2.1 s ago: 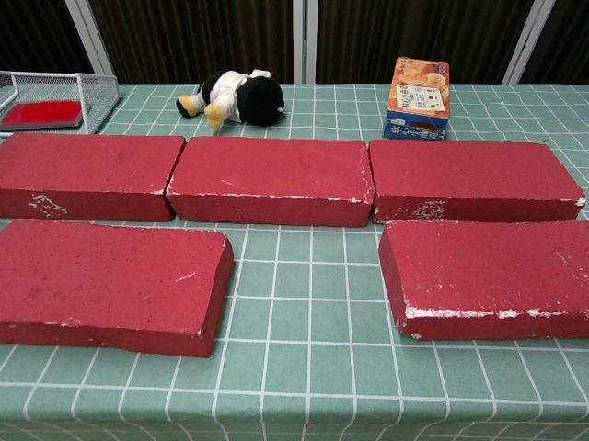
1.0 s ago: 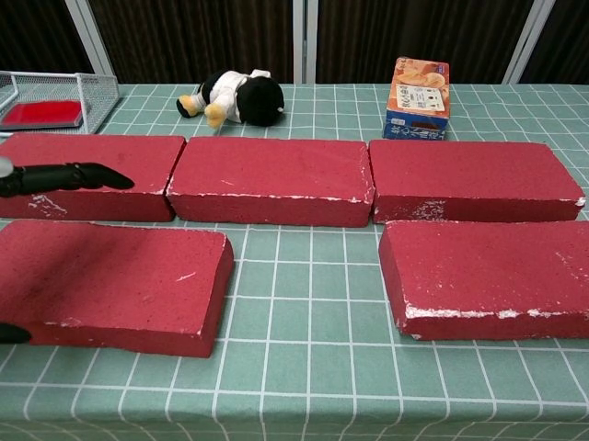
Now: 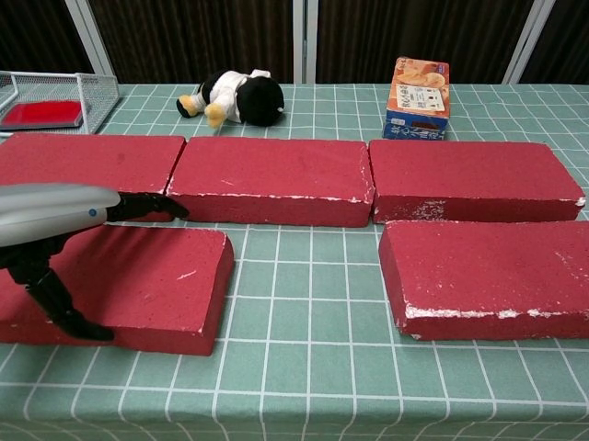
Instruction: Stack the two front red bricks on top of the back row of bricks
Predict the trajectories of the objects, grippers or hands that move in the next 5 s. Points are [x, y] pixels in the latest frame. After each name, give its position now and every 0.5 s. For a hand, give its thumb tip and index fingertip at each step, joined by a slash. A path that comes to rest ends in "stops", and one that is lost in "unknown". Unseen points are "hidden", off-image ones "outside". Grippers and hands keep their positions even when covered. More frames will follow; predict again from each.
red brick: [103, 285] [101, 280] [100, 266] [113, 154] [165, 141] [164, 141] [159, 144] [163, 149] [167, 148] stops
left robot hand: [111, 335]/[188, 214] [103, 335]/[179, 218] [100, 321]/[179, 195] [119, 201]/[185, 82] [182, 174]/[233, 83] [188, 173]/[234, 89] [184, 175]/[231, 92] [187, 180]/[235, 97] [191, 178]/[237, 96] stops

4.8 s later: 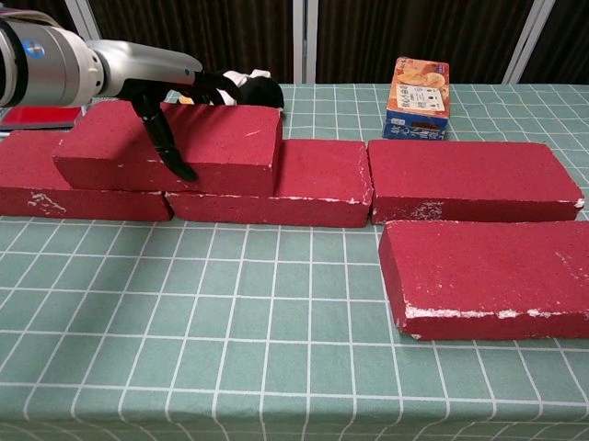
red brick with chipped white edge: [502, 279] [502, 279] [502, 279] [502, 279] [502, 279] [502, 279] [502, 279] [502, 279] [502, 279] [501, 280] [497, 257]
left robot hand: [195, 179]/[240, 97] [194, 182]/[239, 101] [193, 186]/[243, 105] [183, 169]/[238, 81] outside outside outside outside outside outside outside
right robot hand: outside outside outside outside outside outside [587, 335]/[532, 206] [587, 339]/[510, 212] [580, 344]/[489, 218] [568, 343]/[481, 217] [555, 316]/[477, 189]

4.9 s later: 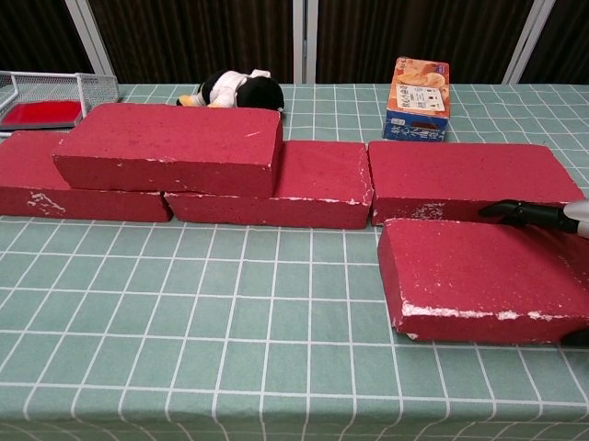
red brick with chipped white edge: [500, 281] [484, 163] [461, 79] [414, 130] [400, 149] [393, 150] [391, 149] [387, 148] [385, 149] [383, 150] [380, 152]
right robot hand: [561, 340]/[480, 212] [529, 219]/[467, 97] [492, 132]/[444, 19] [445, 171]/[387, 76] [429, 187]/[372, 99] [421, 187]/[366, 100] [419, 187]/[364, 99] [415, 186]/[361, 99] [413, 186]/[360, 100] [411, 189]/[358, 102] [408, 190]/[356, 104]

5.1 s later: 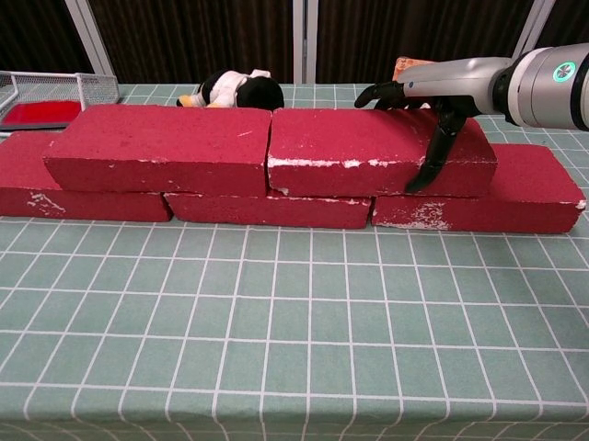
right robot hand: [407, 190]/[355, 105] [412, 186]/[359, 98] [431, 156]/[375, 58] [580, 107]/[556, 0] [551, 143]/[518, 40] [513, 149]/[484, 49] [495, 154]/[461, 58] [493, 159]/[452, 63] [491, 163]/[446, 67] stops

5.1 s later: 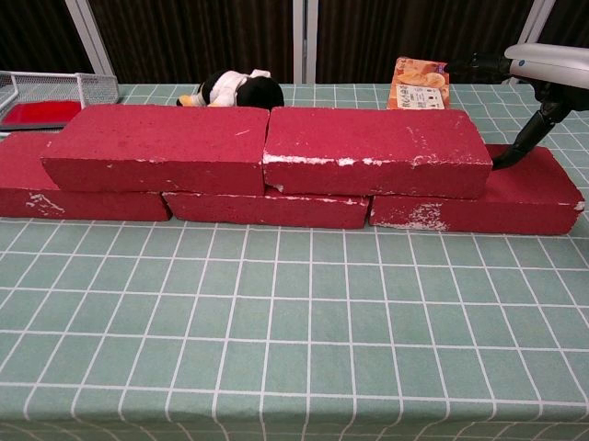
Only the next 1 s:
right robot hand: [489, 166]/[443, 70] [530, 148]/[495, 40] outside

